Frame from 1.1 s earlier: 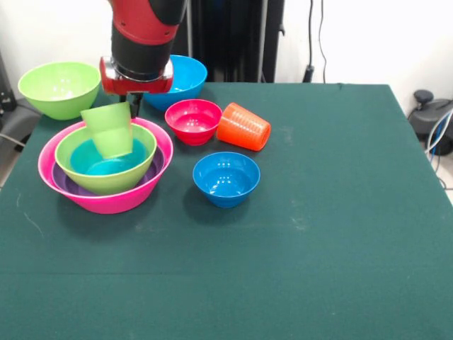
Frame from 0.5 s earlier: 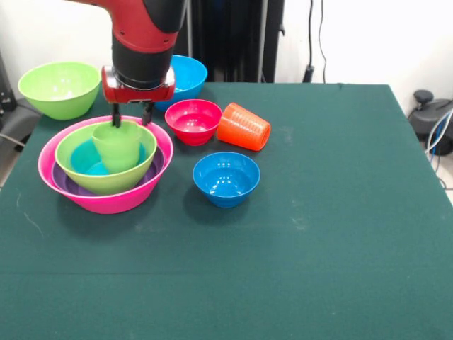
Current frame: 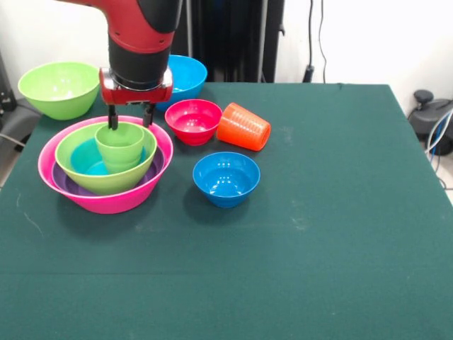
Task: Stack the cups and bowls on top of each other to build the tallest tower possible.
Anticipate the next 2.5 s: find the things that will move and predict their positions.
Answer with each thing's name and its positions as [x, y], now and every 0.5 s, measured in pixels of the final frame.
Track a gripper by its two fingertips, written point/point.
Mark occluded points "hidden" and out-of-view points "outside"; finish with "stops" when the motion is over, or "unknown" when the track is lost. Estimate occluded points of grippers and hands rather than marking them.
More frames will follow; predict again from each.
gripper: [144, 126]/[126, 127] [147, 127]/[122, 128] [147, 124]/[122, 126] [149, 97]/[123, 97] [163, 63]/[137, 62] [171, 53]/[147, 53]

